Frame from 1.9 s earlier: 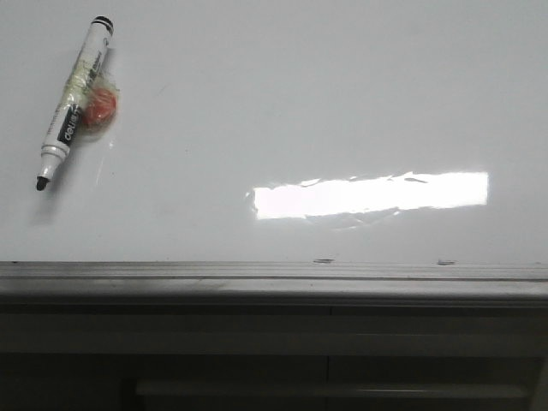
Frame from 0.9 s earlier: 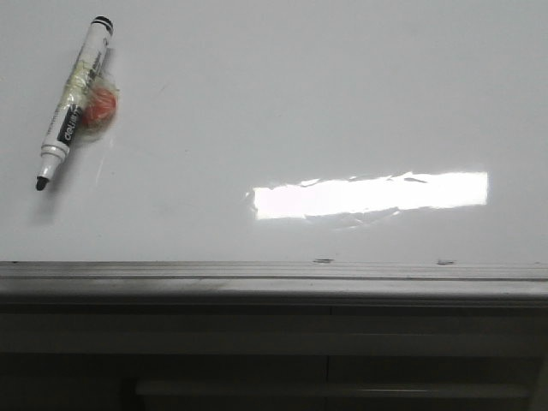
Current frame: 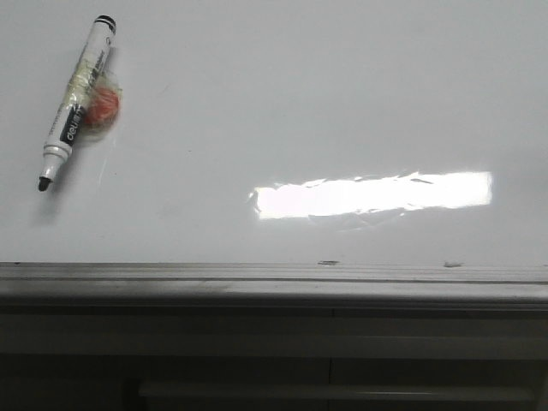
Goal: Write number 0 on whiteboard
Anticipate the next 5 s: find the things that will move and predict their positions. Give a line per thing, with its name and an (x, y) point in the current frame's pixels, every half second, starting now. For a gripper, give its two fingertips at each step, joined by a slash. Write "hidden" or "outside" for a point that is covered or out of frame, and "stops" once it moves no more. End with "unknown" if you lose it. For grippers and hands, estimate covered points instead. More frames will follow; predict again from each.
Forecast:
white marker with taped red magnet: (78, 102) (78, 102) (78, 102) (78, 102) (78, 102) (87, 90) (134, 31) hidden hidden hidden hidden
left gripper: outside outside (37, 1)/(3, 15) (33, 51)/(2, 55) (70, 124)/(21, 131) (81, 154)/(37, 160) (107, 121)/(69, 114) (50, 33)/(25, 33) outside outside outside

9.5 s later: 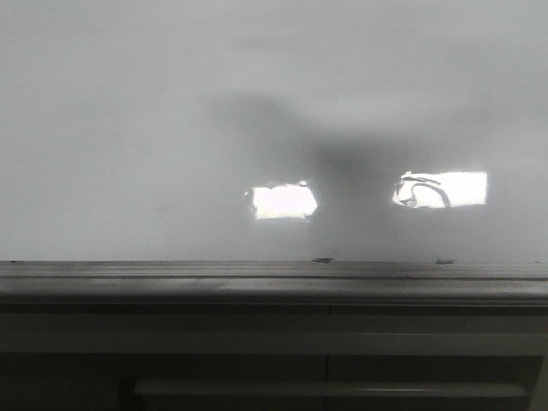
white marker with taped red magnet: hidden hidden hidden (375, 77) (409, 36) (399, 19) (353, 29) hidden hidden (94, 5) hidden
right gripper: outside outside outside (350, 91)/(366, 91) (394, 43)/(408, 44) (387, 23)/(401, 24) (337, 36)/(354, 37) outside outside outside outside

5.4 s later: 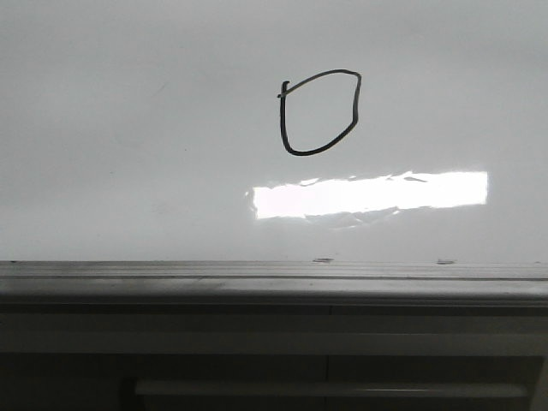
white marker with taped red magnet: hidden hidden hidden hidden (110, 22) (111, 80) (105, 98) stops
left gripper: outside outside outside outside (123, 70)/(93, 75) (140, 68)/(82, 82) (122, 10)/(61, 29) outside outside outside outside

